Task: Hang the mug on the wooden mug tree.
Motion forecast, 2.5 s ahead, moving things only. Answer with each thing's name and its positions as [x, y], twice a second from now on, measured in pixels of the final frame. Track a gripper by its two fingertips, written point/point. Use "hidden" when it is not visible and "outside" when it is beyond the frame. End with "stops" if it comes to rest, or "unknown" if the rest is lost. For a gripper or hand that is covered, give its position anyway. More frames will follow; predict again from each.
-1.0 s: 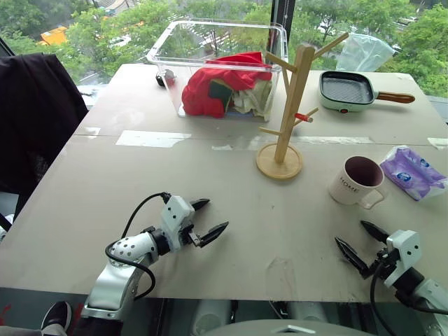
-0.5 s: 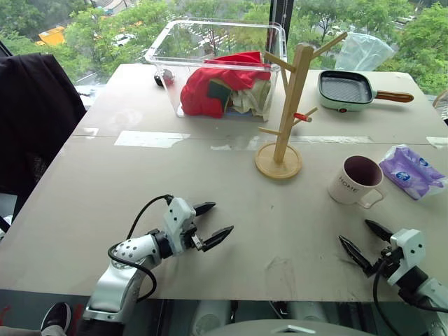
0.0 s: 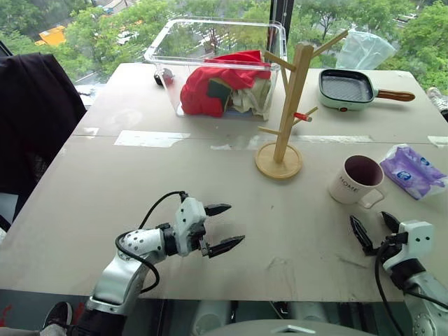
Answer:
pale pink HOME mug: [356, 181] [356, 181] [356, 182] [342, 180] [314, 150] [295, 142]
left gripper: [232, 207]/[245, 236] [256, 198]/[265, 239] [255, 191]/[267, 228] [240, 183]/[257, 213] [220, 170]/[241, 197] [215, 168]/[236, 193]
right gripper: [350, 215]/[382, 211] [361, 202]/[394, 202] [369, 197]/[378, 197] [356, 183]/[363, 178] [332, 142]/[337, 136] [316, 131]/[321, 124]

